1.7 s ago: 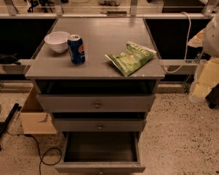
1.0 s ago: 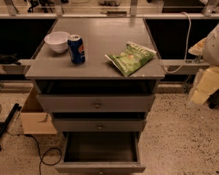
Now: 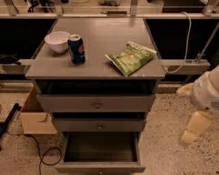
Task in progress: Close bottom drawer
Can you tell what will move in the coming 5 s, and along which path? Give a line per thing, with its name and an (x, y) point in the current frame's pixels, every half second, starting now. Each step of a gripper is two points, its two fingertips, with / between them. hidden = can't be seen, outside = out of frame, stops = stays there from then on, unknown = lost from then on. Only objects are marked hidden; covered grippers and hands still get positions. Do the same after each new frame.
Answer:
robot gripper with yellow padded fingers: (177, 92)/(183, 144) (162, 101)/(170, 156) (151, 108)/(159, 159) (147, 112)/(152, 157) (152, 116)/(153, 154) (158, 125)/(156, 157) (157, 133)/(155, 162) (150, 139)/(149, 169) (143, 148)/(141, 174) (140, 155)/(139, 174) (140, 157)/(133, 174)

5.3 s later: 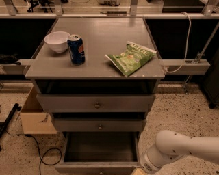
robot gripper with yellow padded fingers: (140, 158)/(129, 174) (140, 157)/(127, 174) (141, 158)/(127, 174) (139, 156)/(122, 174) (140, 156)/(120, 174) (141, 157)/(120, 174) (140, 158)/(119, 174) (133, 157)/(112, 174) (133, 157)/(112, 174) (123, 157)/(104, 174) (113, 157)/(96, 174)

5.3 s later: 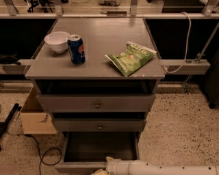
robot gripper with yellow padded fingers: (107, 157)/(91, 174) (107, 155)/(89, 174) (112, 153)/(91, 174) (117, 154)/(97, 174) (120, 155)/(99, 174) (124, 157)/(101, 174) (127, 157)/(102, 174) (128, 158)/(102, 174) (128, 158)/(103, 174) (128, 159)/(105, 174) (130, 161)/(109, 174)

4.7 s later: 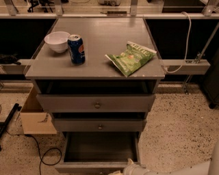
robot gripper with yellow padded fingers: (129, 159)/(107, 174) (130, 161)/(110, 174) (130, 163)/(111, 174) (130, 163)/(111, 174) (131, 165)/(113, 174) (130, 163)/(113, 174) (130, 162)/(113, 174) (127, 160)/(113, 174) (124, 159)/(112, 174) (121, 159)/(111, 174) (125, 155)/(117, 174)

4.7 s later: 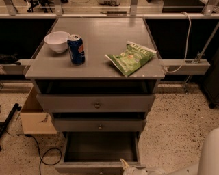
robot gripper with yellow padded fingers: (121, 159)/(111, 174) (127, 153)/(120, 174) (130, 154)/(124, 174) (128, 159)/(123, 174) (126, 164)/(119, 174) (121, 165)/(117, 174) (121, 164)/(118, 174) (124, 162)/(120, 174) (126, 163)/(122, 174) stops

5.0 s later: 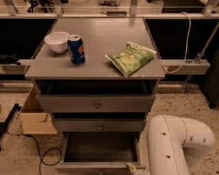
robot gripper with yellow padded fingers: (126, 163)/(123, 174) (121, 167)/(119, 174) (120, 168)/(119, 174) (122, 168)/(120, 174) (123, 168)/(121, 174) (121, 167)/(120, 174) (120, 167)/(119, 174) (118, 168)/(117, 174) (116, 171)/(116, 174) (117, 173)/(117, 174) (118, 174)/(118, 174)

